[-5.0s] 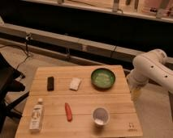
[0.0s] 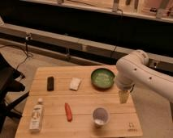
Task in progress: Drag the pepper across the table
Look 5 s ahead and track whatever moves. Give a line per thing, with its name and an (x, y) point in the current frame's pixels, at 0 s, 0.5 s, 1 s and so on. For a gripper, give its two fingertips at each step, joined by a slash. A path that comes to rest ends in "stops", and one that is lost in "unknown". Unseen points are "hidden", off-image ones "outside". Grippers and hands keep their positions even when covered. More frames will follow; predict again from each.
robot's right gripper: (122, 102)/(115, 83) (117, 103)/(106, 84) (112, 103)/(99, 86) (108, 103)/(93, 88) (103, 103)/(85, 91) (98, 104)/(79, 94) (95, 105)/(75, 98) (92, 106)/(71, 101) (89, 108)/(68, 103) (87, 108)/(66, 105) (85, 109)/(64, 107)

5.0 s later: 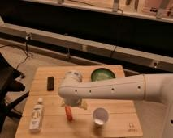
robot's right gripper: (85, 109)/(64, 107) (83, 111)/(63, 109) (82, 112)/(62, 111) (81, 113)/(62, 112) (81, 114)/(61, 113) (81, 114)/(61, 114) (81, 115)/(61, 114) (80, 115)/(61, 115) (80, 116)/(61, 115) stops

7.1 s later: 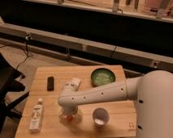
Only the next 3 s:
red pepper: (68, 112) (68, 112) (68, 112) (70, 112) (70, 111) (70, 109) (71, 108)
robot's right gripper: (80, 118)/(61, 118) (76, 118)/(64, 118) (70, 117)/(68, 117) (70, 116)/(69, 116) (71, 115)/(70, 115) (72, 114)/(71, 114) (73, 113)/(72, 113)

